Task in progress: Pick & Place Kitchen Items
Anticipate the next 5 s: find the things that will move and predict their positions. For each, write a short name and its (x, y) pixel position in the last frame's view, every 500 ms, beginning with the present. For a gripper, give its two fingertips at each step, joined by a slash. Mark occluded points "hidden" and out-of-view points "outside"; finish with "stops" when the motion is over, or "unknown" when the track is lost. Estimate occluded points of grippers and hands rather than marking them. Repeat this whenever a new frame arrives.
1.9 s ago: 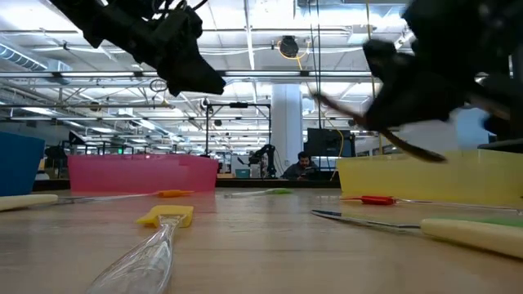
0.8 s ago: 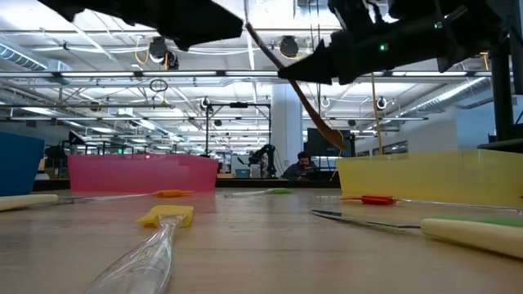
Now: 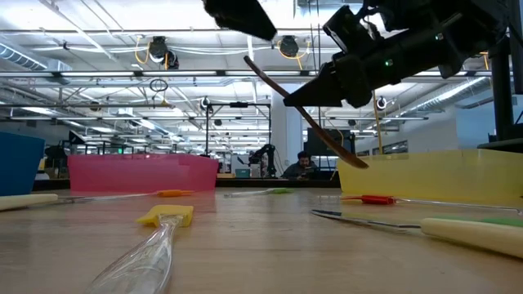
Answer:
wooden spoon: (308, 115) (308, 114) (305, 110) (305, 111) (306, 111) (305, 110) (305, 109) (305, 109) (269, 128) (222, 119) (176, 110)
robot's left gripper: (273, 40)/(275, 37) (291, 63)/(294, 59) (271, 82)/(274, 81) (284, 81)/(285, 80) (285, 80)/(285, 80) (281, 83)/(283, 81) (278, 87)/(279, 86) (278, 88)/(278, 88) (246, 100)/(246, 101) (194, 59)/(194, 59) (158, 67)/(158, 68)

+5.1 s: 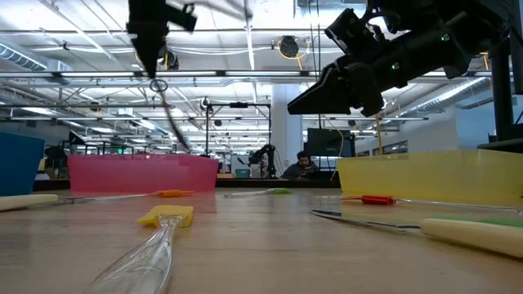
wooden spoon: (167, 108) (168, 150) (158, 165) (151, 176) stops
robot's left gripper: (150, 80)/(150, 81) (147, 130)/(146, 131) (126, 159)/(125, 161) (130, 159)/(130, 162) (151, 147)/(152, 149) (177, 95)/(178, 95) (194, 98)/(194, 97) (198, 99)/(199, 95) stops
robot's right gripper: (291, 107)/(291, 105) (292, 109)/(292, 106) (291, 108)/(292, 106) (291, 109)/(292, 106) (292, 110)/(292, 107) (303, 132)/(302, 127) (318, 79)/(312, 77) (397, 88)/(371, 93) stops

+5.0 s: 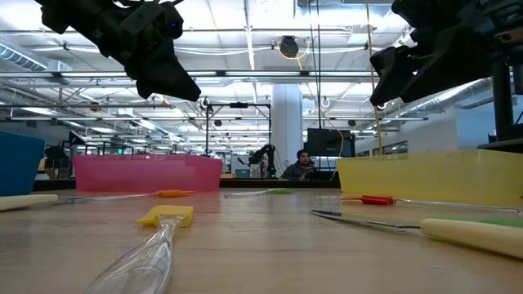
red silicone spatula: hidden hidden hidden hidden hidden hidden (380, 65) (346, 90) (304, 122) stops
robot's left gripper: (200, 97)/(201, 92) (207, 87)/(208, 82) (210, 84)/(212, 79) (211, 87)/(214, 83) (211, 87)/(214, 83) (211, 87)/(213, 83) (212, 87)/(214, 82) (214, 80)/(215, 75) (234, 94)/(236, 90) (254, 52)/(256, 45) (260, 25)/(261, 17)
robot's right gripper: (397, 89)/(372, 95) (435, 67)/(393, 80) outside/(521, 155) outside outside outside (402, 26)/(392, 25) (303, 47)/(303, 47) (288, 99)/(289, 98) stops

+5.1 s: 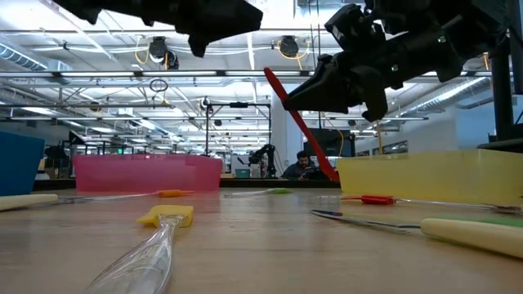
red silicone spatula: (302, 124) (306, 133) (306, 133) (306, 133) (306, 133) (307, 133) (307, 133) (297, 133) (244, 92) (181, 104) (159, 142)
robot's left gripper: (260, 24)/(261, 16) (294, 33)/(297, 33) (287, 50)/(290, 49) (278, 68)/(285, 67) (283, 91)/(289, 93) (284, 98)/(287, 99) (284, 98)/(286, 99) (276, 98)/(279, 99) (240, 54)/(243, 55) (158, 78)/(160, 81) (172, 112)/(174, 114)
robot's right gripper: (286, 103)/(285, 101) (290, 112)/(289, 110) (291, 112)/(290, 110) (290, 112)/(289, 110) (290, 112)/(289, 110) (289, 110)/(288, 108) (290, 111)/(289, 109) (294, 108)/(294, 106) (299, 101)/(298, 97) stops

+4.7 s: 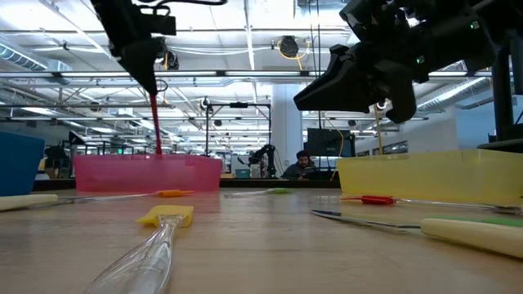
red silicone spatula: (156, 126) (160, 153) (161, 166) (161, 173) (162, 178) stops
pink plastic bin: (148, 173) (158, 174) stops
robot's left gripper: (157, 93)/(159, 94) (157, 133)/(158, 135) (138, 149)/(139, 153) (135, 151)/(137, 155) (139, 146)/(145, 152) (188, 114)/(194, 108) (213, 64)/(214, 63) (226, 48)/(226, 48) (196, 93)/(197, 92) (155, 115)/(160, 111) (84, 166)/(91, 169)

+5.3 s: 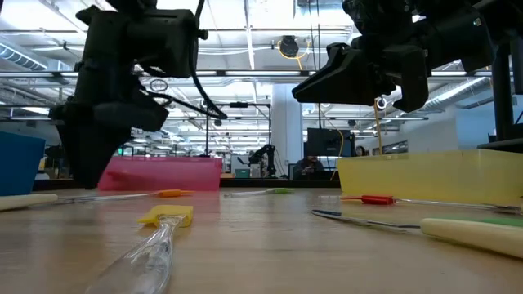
knife with cream handle: (34, 201) (25, 200) (25, 200) (25, 200) (27, 201) (29, 202) (29, 202) (24, 202) (15, 203) (20, 202) (23, 203)
robot's left gripper: (73, 184)/(81, 188) (70, 195)/(78, 200) (86, 174)/(93, 177) (57, 177)/(61, 182) (41, 191)/(43, 198) (51, 184)/(54, 189) (49, 174)/(61, 173) (33, 187)/(48, 186) outside/(11, 210) outside/(12, 191) outside

